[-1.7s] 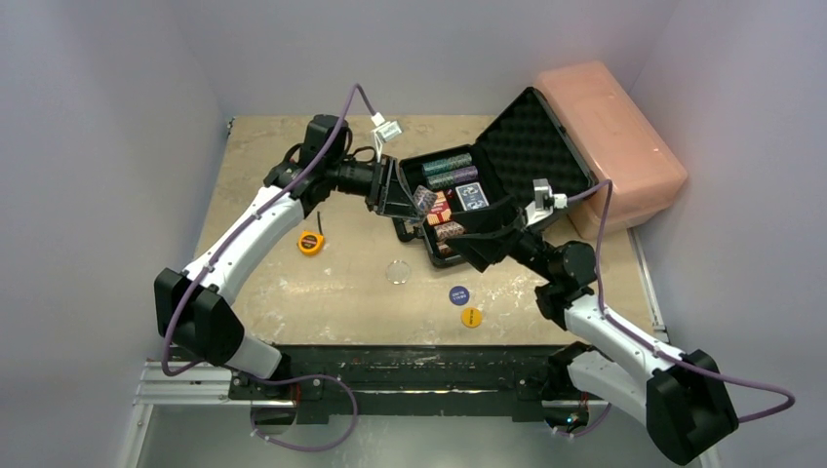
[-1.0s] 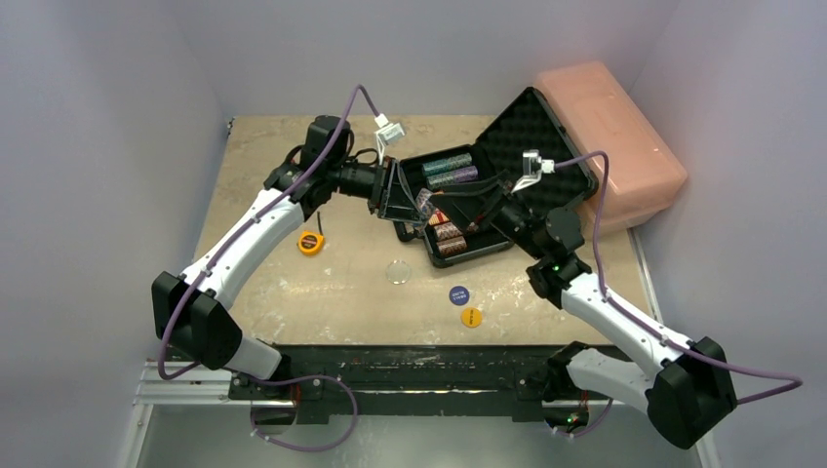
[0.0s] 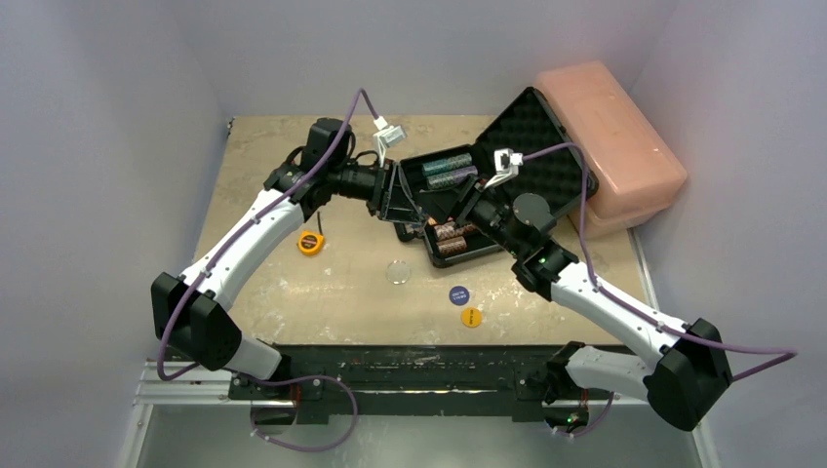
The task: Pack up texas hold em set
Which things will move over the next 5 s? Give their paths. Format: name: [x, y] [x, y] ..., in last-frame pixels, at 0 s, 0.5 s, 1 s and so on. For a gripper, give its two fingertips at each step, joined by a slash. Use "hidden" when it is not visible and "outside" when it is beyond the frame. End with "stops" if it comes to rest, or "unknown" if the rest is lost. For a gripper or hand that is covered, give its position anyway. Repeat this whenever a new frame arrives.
purple poker chip stack: [425, 211] [427, 214] [431, 218] [447, 220] [470, 218] [478, 222] [476, 226] [474, 231] stops
robot's left gripper: [421, 217]/[425, 220] [417, 218]/[422, 222] [408, 211]/[423, 222] [378, 191]/[404, 205] [333, 177]/[369, 186] stops
robot's right gripper: [416, 195]/[426, 194] [413, 197]/[421, 198] [421, 200]/[430, 202] [453, 203]/[465, 209] [483, 197]/[494, 208] [488, 207]/[498, 219] [481, 212]/[490, 224] [476, 218]/[485, 229] [478, 222]/[487, 233] [471, 218]/[485, 237] [470, 216]/[485, 238]

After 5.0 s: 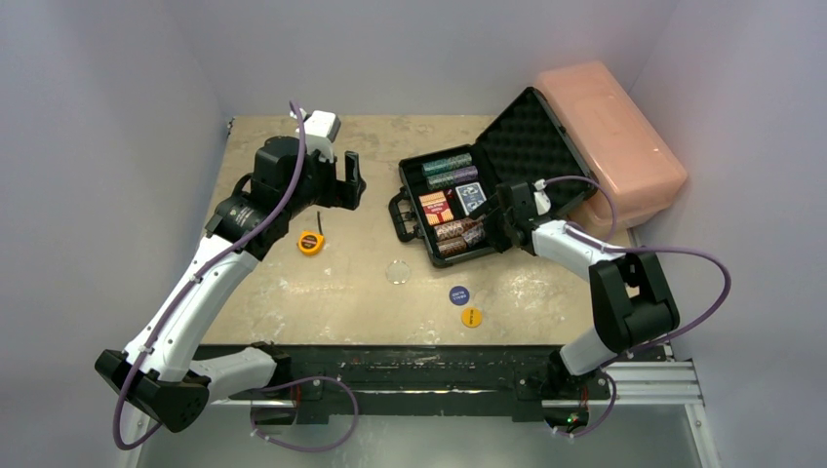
robot's right gripper: [470, 216]/[485, 238] [469, 218]/[486, 240] [469, 204]/[488, 222] [466, 213]/[496, 223] [458, 233]/[491, 233] [451, 271]/[485, 266] [443, 294]/[475, 288] [444, 299]/[472, 293] stops

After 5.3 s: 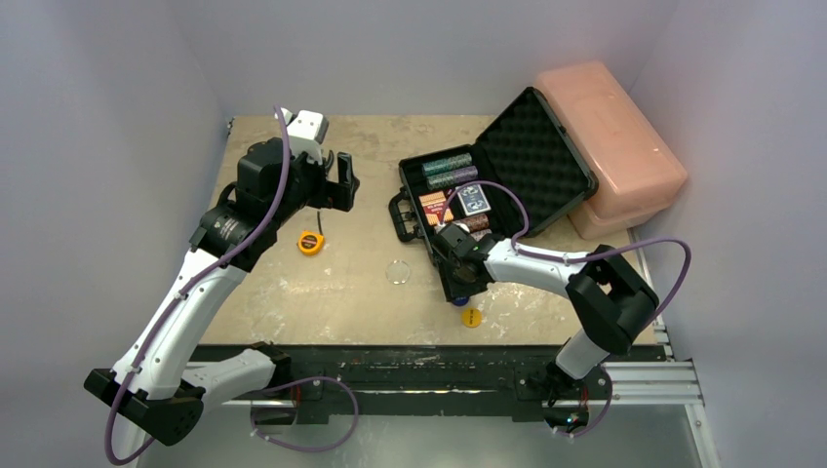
blue blind button: [460, 297] [452, 283] [440, 256] [438, 226] [437, 206] stops
robot's right gripper: [450, 298]/[467, 294] [443, 285]/[459, 281] [427, 251]/[445, 247] [427, 217]/[444, 214] [430, 206]/[447, 204] [428, 203]/[444, 201] [430, 202]/[446, 200] [430, 202]/[446, 201] [422, 205]/[451, 202] [423, 197]/[453, 195] [433, 210]/[469, 207]

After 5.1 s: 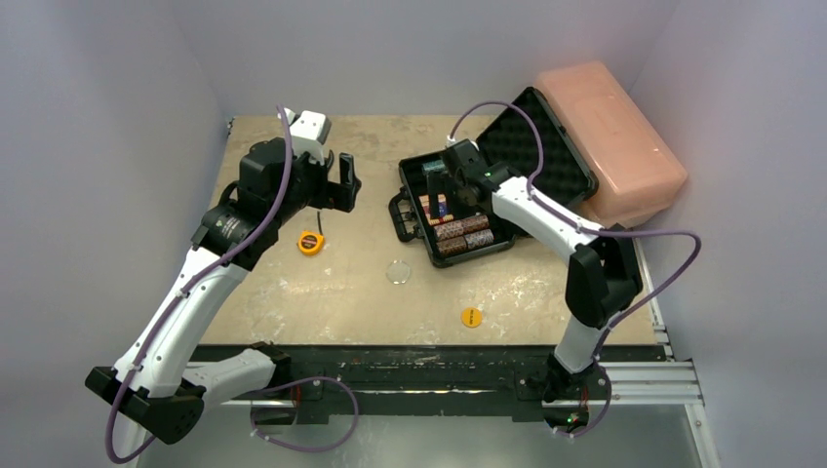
yellow blind button: [472, 317] [472, 317] [472, 317] [472, 317] [472, 317] [472, 317] [471, 317] [467, 313] [454, 298] [444, 264] [455, 222]
robot's right gripper: [435, 214]/[470, 211] [448, 273]/[483, 269] [457, 297]/[492, 297] [455, 306]/[491, 308] [458, 317]/[488, 317] [460, 317]/[483, 316] [460, 318]/[479, 316] [456, 313]/[474, 312] [444, 297]/[462, 296] [431, 265]/[449, 263] [449, 210]/[466, 211]

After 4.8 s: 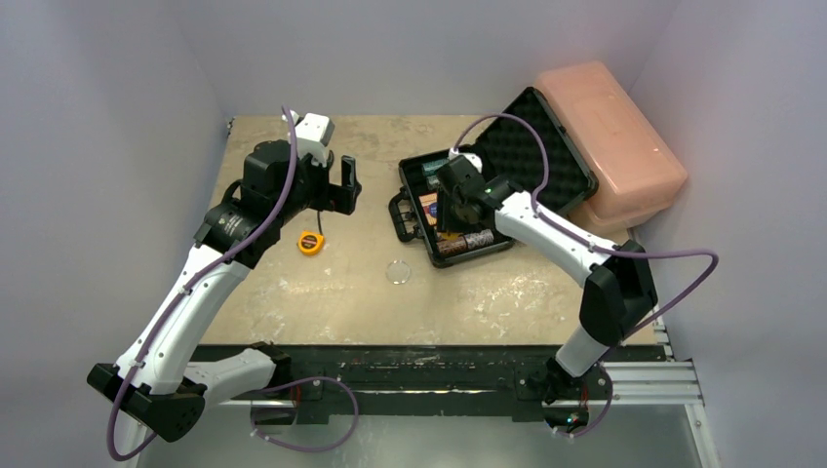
yellow blind button: [450, 233] [466, 198] [473, 193] [473, 192] [474, 192] [474, 193] [473, 198] [473, 198] hidden hidden [473, 198]
robot's left gripper: [319, 175]/[360, 187] [319, 175]/[360, 187] [319, 175]/[360, 187] [319, 175]/[360, 187] [319, 175]/[360, 187] [319, 175]/[360, 187] [319, 175]/[360, 187] [319, 175]/[360, 187] [319, 175]/[360, 187] [297, 171]/[342, 178] [280, 170]/[326, 172]
robot's right gripper: [442, 227]/[459, 228] [459, 194]/[476, 196] [466, 189]/[482, 192] [466, 189]/[482, 191] [466, 186]/[482, 188] [466, 189]/[483, 191] [459, 187]/[491, 192] [461, 180]/[495, 185] [434, 192]/[469, 191] [397, 224]/[432, 216] [381, 260]/[414, 247]

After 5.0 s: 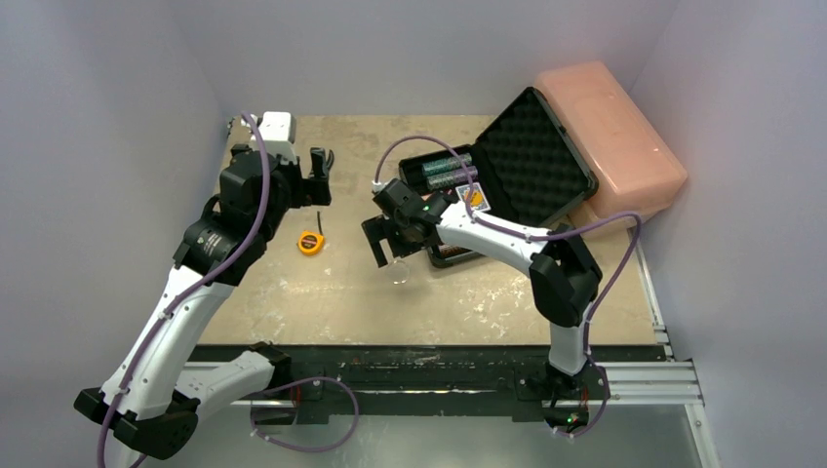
clear dealer disc: [398, 271] [398, 271] [398, 271] [398, 271] [392, 267] [384, 260] [378, 244] [394, 212] hidden hidden hidden
robot's right gripper: [380, 262]/[413, 248] [383, 279]/[414, 265] [384, 280]/[412, 268] [385, 280]/[409, 269] [387, 279]/[406, 270] [373, 270]/[392, 262] [360, 247]/[380, 239] [377, 210]/[397, 204] [402, 180]/[423, 175] [411, 174]/[430, 168] [417, 174]/[436, 167]

